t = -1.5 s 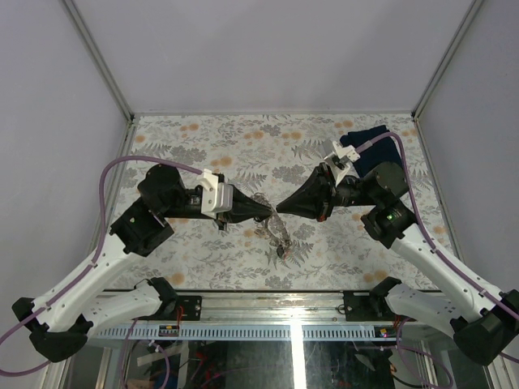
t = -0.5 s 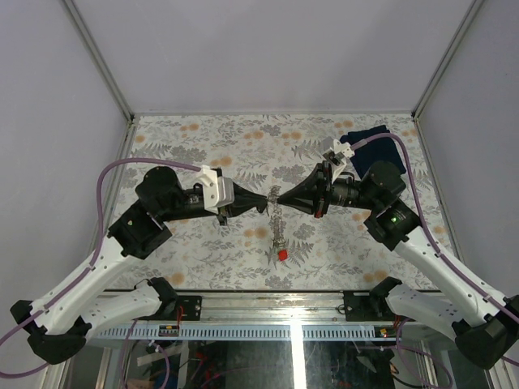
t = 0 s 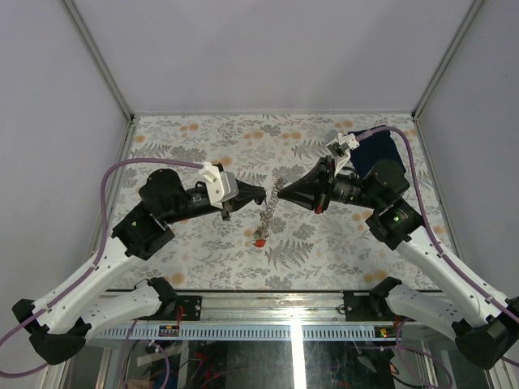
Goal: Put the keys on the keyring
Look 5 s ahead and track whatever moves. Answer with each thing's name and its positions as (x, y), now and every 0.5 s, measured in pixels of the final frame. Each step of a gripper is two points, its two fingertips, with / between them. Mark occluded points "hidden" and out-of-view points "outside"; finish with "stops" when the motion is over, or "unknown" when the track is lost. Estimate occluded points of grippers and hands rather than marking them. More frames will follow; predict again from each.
large wire keyring with red tag: (269, 211) (274, 213) (279, 216) (270, 212) (268, 213) (274, 209) (276, 208) (276, 210) (276, 210) (278, 209) (280, 204)
robot's right gripper: (278, 193)/(278, 193) (276, 190)/(276, 190) (276, 188)/(276, 188) (276, 188)/(276, 188) (274, 188)/(274, 188) (274, 189)/(274, 189) (274, 187)/(274, 187) (275, 184)/(275, 184) (276, 183)/(276, 183) (277, 182)/(277, 182) (280, 177)/(280, 177)

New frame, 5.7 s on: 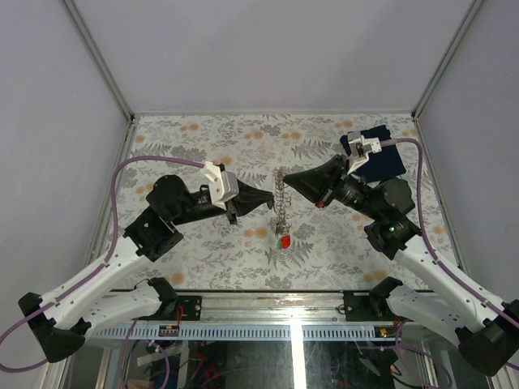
large wire keyring with red tag: (281, 207) (287, 211) (295, 220) stops
key with black tag: (271, 203) (264, 226) (254, 251) stops
robot's left gripper: (274, 195)/(274, 195) (270, 217)/(270, 217) (258, 244)/(258, 244) (257, 231)/(262, 234) (257, 196)/(263, 204) (275, 201)/(277, 213) (281, 206)/(281, 215) (287, 209)/(286, 219) (291, 212)/(290, 218) (293, 214)/(293, 214) (289, 216)/(289, 216)
robot's right gripper: (285, 177)/(285, 177) (294, 186)/(294, 186) (301, 190)/(301, 190) (305, 190)/(305, 190) (300, 198)/(300, 198) (291, 208)/(291, 208) (290, 210)/(290, 210) (290, 210)/(290, 210) (290, 210)/(290, 210) (292, 212)/(292, 212) (299, 215)/(299, 206)

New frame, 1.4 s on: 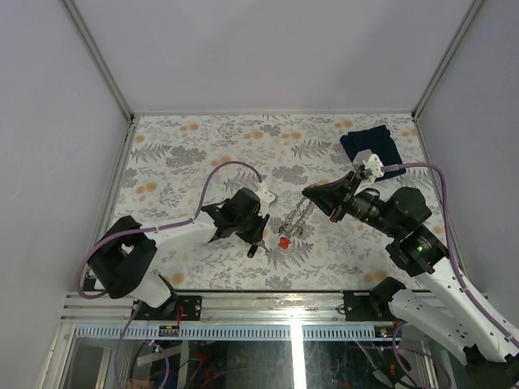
robot's left gripper: (258, 234)/(261, 237) (256, 200)/(262, 207) (274, 200)/(277, 211) (280, 205)/(280, 214) (286, 209)/(286, 218) (290, 212)/(290, 219) (293, 214)/(293, 214) (290, 216)/(290, 216) stops
robot's right gripper: (304, 190)/(304, 190) (302, 196)/(302, 196) (291, 207)/(291, 207) (291, 210)/(291, 210) (290, 210)/(290, 210) (290, 210)/(290, 210) (291, 212)/(291, 212) (297, 214)/(298, 206) (295, 219)/(295, 208) (291, 223)/(290, 216) (289, 223)/(288, 219)

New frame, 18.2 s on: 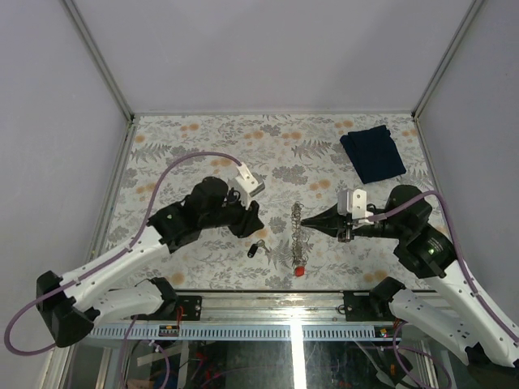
large wire keyring with red tag: (298, 237) (302, 235) (303, 238) (302, 237) (302, 237) (307, 226) (291, 227) (286, 235) (281, 239) (280, 238) (277, 239)
key with black tag: (256, 249) (256, 249) (256, 250) (256, 250) (256, 250) (255, 221) (250, 209) (259, 212) (267, 218) (268, 222) (269, 222)
robot's left gripper: (259, 218)/(264, 224) (255, 236)/(263, 243) (259, 239)/(265, 246) (257, 240)/(261, 243) (259, 241)/(259, 242) (258, 221)/(258, 221) (252, 199)/(252, 200) (261, 204)/(261, 204) (270, 212)/(270, 212) (274, 214)/(274, 214) (275, 215)/(275, 215)
robot's right gripper: (301, 222)/(301, 222) (305, 222)/(305, 222) (308, 224)/(308, 224) (307, 223)/(307, 223) (307, 223)/(307, 223) (311, 210)/(311, 210) (295, 211)/(295, 211) (283, 221)/(283, 221) (283, 222)/(283, 222) (281, 221)/(281, 221) (280, 219)/(280, 219)

